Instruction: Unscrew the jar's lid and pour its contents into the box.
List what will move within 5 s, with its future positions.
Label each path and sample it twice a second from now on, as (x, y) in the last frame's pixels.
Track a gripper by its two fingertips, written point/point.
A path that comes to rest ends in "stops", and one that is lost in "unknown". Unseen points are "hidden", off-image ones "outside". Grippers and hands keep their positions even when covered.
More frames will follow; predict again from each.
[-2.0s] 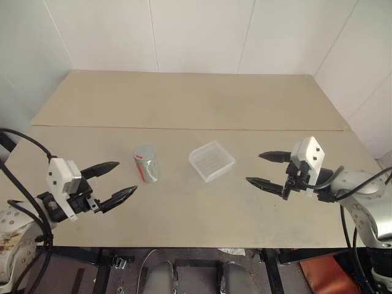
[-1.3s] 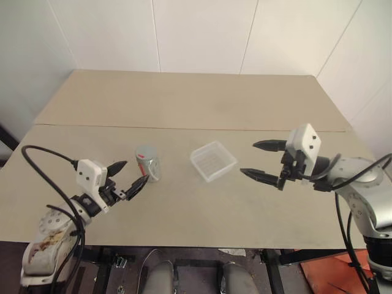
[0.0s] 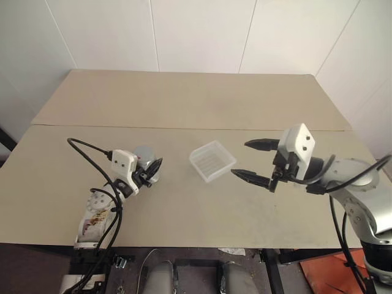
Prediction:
silver can-shaped jar: (148, 166) (164, 159) (176, 163) (171, 163) (166, 163) (167, 161) (163, 160) (160, 160) (168, 160) (163, 159) (163, 159)
grey lid with red mark: (144, 154) (161, 143) (175, 145) (168, 145) (162, 145) (163, 143) (159, 142) (156, 142) (164, 142) (159, 140) (159, 140)
left gripper: (137, 153)/(162, 158) (179, 146)/(184, 160) (192, 151)/(196, 167) (188, 152)/(191, 168) (185, 152)/(186, 170) (185, 150)/(186, 168) (182, 150)/(183, 167) (180, 151)/(181, 167) (186, 150)/(187, 167) (183, 149)/(184, 165) (183, 149)/(184, 165)
right gripper: (244, 144)/(230, 170) (191, 127)/(180, 156) (170, 130)/(159, 154) (173, 128)/(165, 155) (175, 127)/(171, 157) (164, 123)/(155, 154) (176, 120)/(161, 144) (193, 114)/(178, 137) (161, 120)/(145, 150) (170, 123)/(158, 153) (172, 120)/(160, 152)

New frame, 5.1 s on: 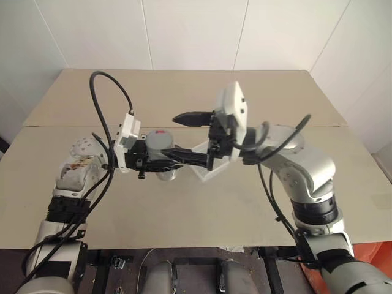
silver can-shaped jar: (163, 159) (163, 160) (162, 159) (162, 159) (162, 159) (162, 156) (169, 139) (175, 122) (187, 112) (189, 110) (178, 118)
grey lid with red mark: (159, 140) (160, 141) (159, 140) (159, 141) (159, 141) (166, 142) (203, 152) (241, 162) (257, 165) stops
left gripper: (183, 149)/(184, 165) (183, 150)/(184, 166) (182, 149)/(183, 165) (181, 149)/(182, 165) (182, 149)/(182, 165) (181, 146)/(182, 160) (178, 131)/(183, 137) (175, 116)/(185, 114) (184, 108)/(197, 100) (188, 107)/(201, 99) (174, 113)/(184, 108)
right gripper: (172, 119)/(160, 151) (164, 118)/(151, 149) (166, 119)/(153, 148) (173, 119)/(161, 149) (157, 123)/(146, 152) (161, 129)/(152, 150) (203, 134)/(189, 151) (244, 139)/(225, 152) (253, 135)/(235, 149) (249, 135)/(232, 150) (247, 134)/(231, 149)

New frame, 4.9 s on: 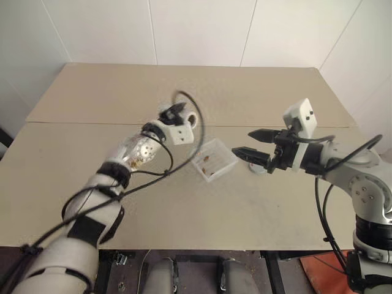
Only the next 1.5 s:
silver can-shaped jar: (180, 115) (172, 131) (164, 147) (161, 154)
left gripper: (176, 109)/(186, 103) (163, 127)/(176, 130) (150, 146)/(167, 157) (137, 154)/(154, 171)

